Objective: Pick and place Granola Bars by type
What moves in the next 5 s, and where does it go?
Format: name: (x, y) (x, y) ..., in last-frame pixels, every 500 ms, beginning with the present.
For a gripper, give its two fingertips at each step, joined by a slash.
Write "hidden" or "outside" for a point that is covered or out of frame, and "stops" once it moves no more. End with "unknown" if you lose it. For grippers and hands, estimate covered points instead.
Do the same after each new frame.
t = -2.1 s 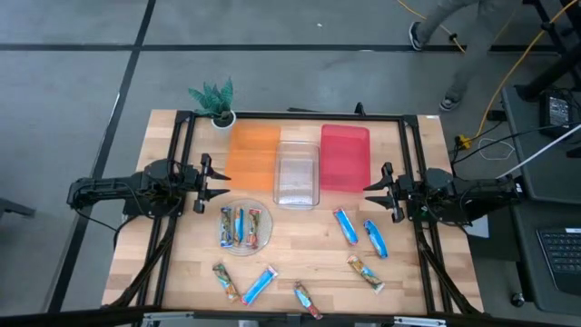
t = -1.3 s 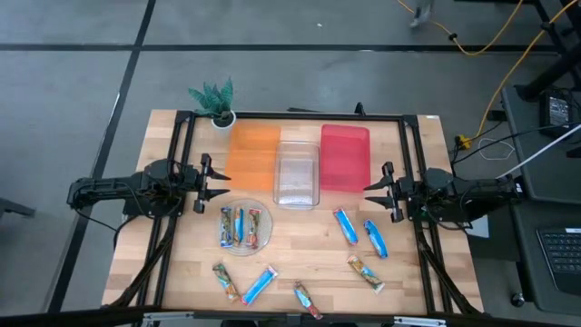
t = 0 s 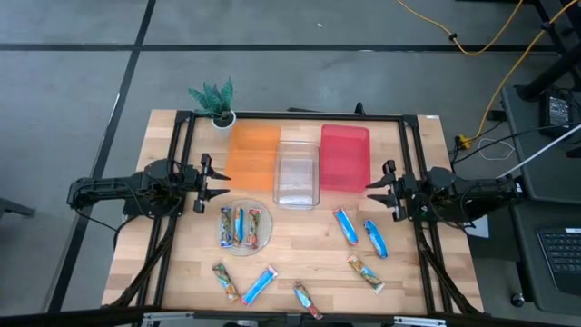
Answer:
blue granola bar: (376, 239) (376, 239) (376, 239) (376, 239) (376, 239) (376, 239) (376, 239) (377, 239) (371, 233) (364, 225) (354, 208)
robot's right gripper: (367, 196)/(366, 188) (377, 196)/(374, 189) (373, 189)/(372, 182) (368, 205)/(371, 199) (380, 217)/(386, 212) (373, 233)/(383, 225) (370, 240)/(383, 229) (372, 237)/(381, 230) (372, 236)/(375, 234) (357, 229)/(359, 225) (353, 211)/(354, 207)

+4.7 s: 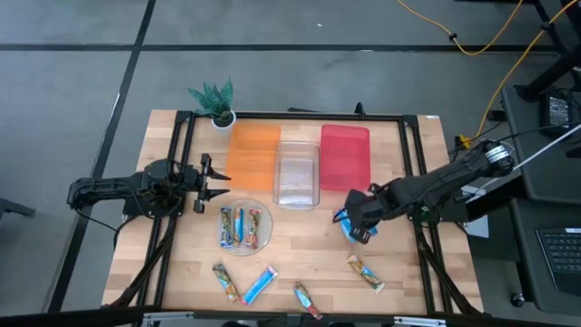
blue granola bar: (361, 222) (349, 198) (336, 175) (324, 152) (307, 156) (298, 167) (296, 169) (296, 169) (298, 168) stops
robot's right gripper: (356, 220)/(357, 216) (348, 203)/(349, 199) (339, 172)/(340, 167) (321, 156)/(321, 152) (303, 160)/(303, 156) (293, 171)/(293, 168) (293, 175)/(293, 172) (293, 173)/(294, 170) (300, 176)/(302, 166) (298, 175)/(299, 163) (304, 177)/(306, 164)

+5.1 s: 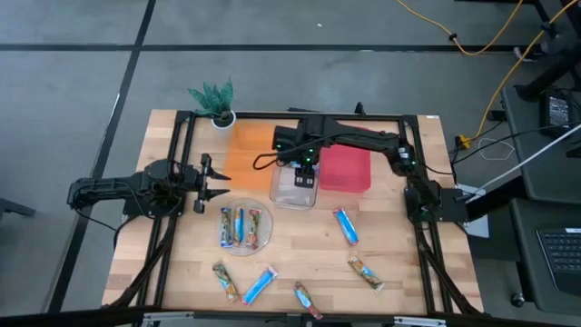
robot's right gripper: (304, 176)/(306, 164) (321, 177)/(325, 164) (343, 199)/(347, 186) (343, 209)/(349, 199) (343, 210)/(350, 200) (342, 217)/(351, 207) (341, 226)/(355, 211) (339, 233)/(350, 217) (343, 230)/(349, 221) (347, 227)/(350, 223) (348, 229)/(350, 226)

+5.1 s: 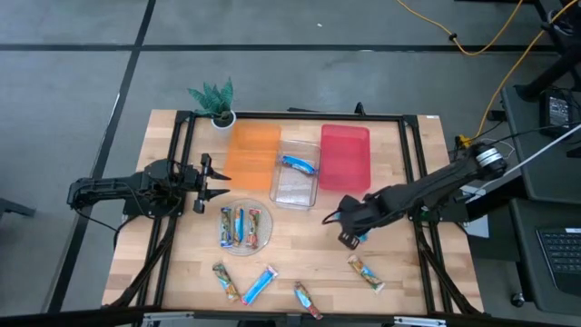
blue granola bar with red ends: (350, 226) (351, 212) (348, 173) (348, 146) (342, 143) (345, 152) (349, 159) stops
robot's right gripper: (348, 228)/(350, 225) (349, 217)/(351, 215) (345, 180)/(347, 177) (345, 152)/(347, 149) (342, 144)/(344, 141) (344, 154)/(346, 152) (347, 162)/(349, 161) (345, 162)/(348, 159) (344, 164)/(349, 159) (334, 161)/(340, 155) (323, 193)/(327, 185)

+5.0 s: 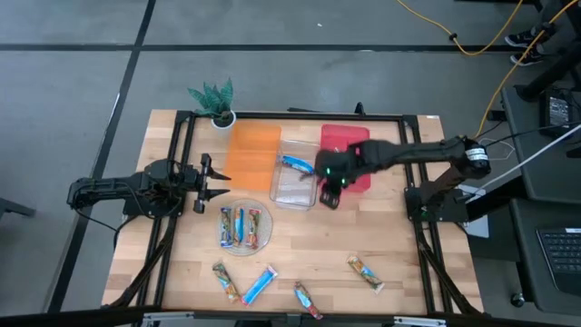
brown and red granola bar: (308, 301) (308, 301) (308, 301) hidden hidden hidden hidden (307, 301) (306, 294) (305, 287) (305, 282)
robot's right gripper: (323, 193)/(327, 185) (329, 252)/(329, 241) (320, 291)/(315, 280) (306, 318)/(299, 300) (301, 311)/(302, 291) (301, 309)/(308, 291) (312, 314)/(321, 298) (312, 318)/(321, 303) (310, 307)/(315, 296) (310, 296)/(311, 293) (313, 270)/(314, 267)

